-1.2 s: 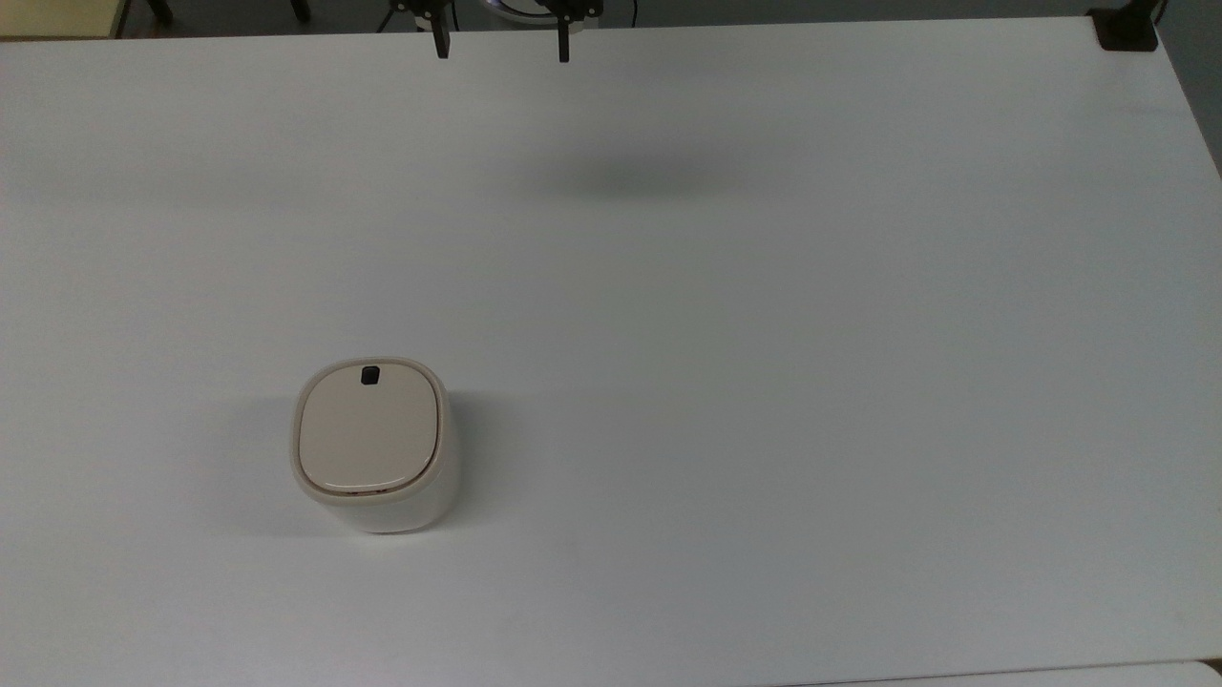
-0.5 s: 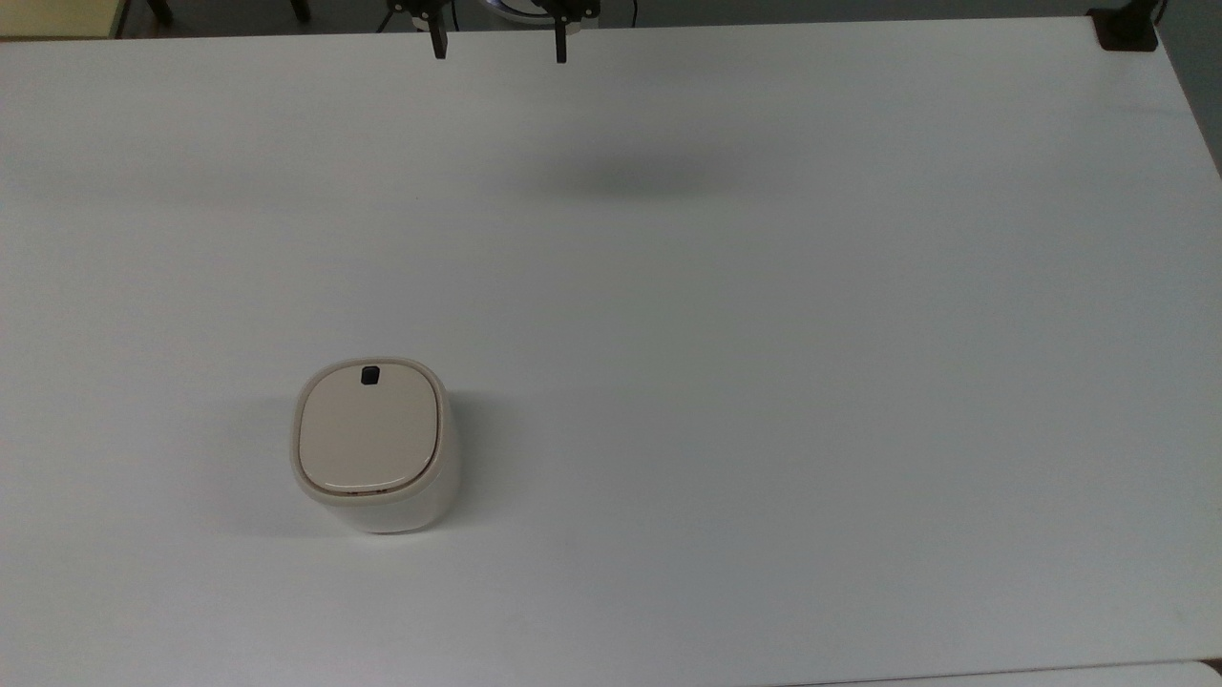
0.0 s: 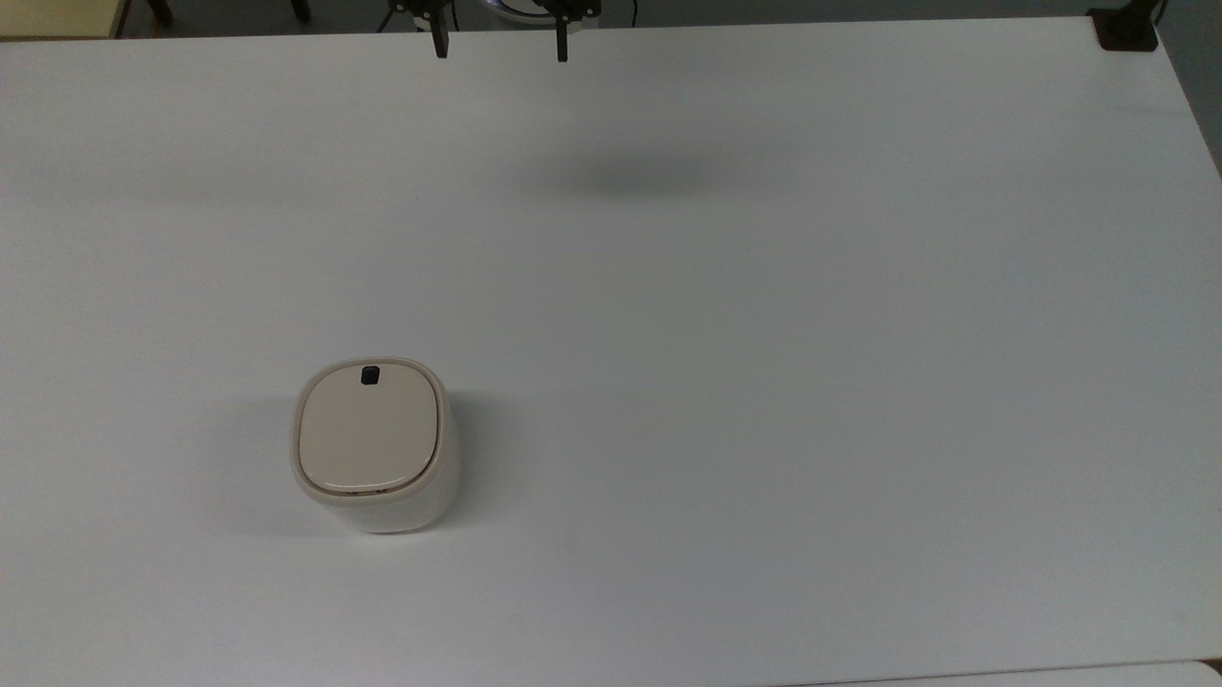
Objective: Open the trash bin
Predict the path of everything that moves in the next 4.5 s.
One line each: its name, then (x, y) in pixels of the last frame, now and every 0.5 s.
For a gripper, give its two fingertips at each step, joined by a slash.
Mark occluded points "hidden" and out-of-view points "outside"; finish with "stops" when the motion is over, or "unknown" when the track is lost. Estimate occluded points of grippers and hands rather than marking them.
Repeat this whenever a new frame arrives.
beige trash bin lid: (369, 427) (369, 427) (369, 427) (369, 427) (369, 427) (368, 428) (364, 429) (355, 443) (351, 458) (351, 458)
gripper: (449, 56)/(557, 59) (444, 80)/(551, 69) (447, 149)/(487, 148) (411, 267)/(412, 267) (383, 346)/(384, 347) (378, 395)/(379, 395) (375, 397)/(375, 397) (342, 356)/(345, 357) (342, 217)/(349, 222) (404, 34)/(467, 63)

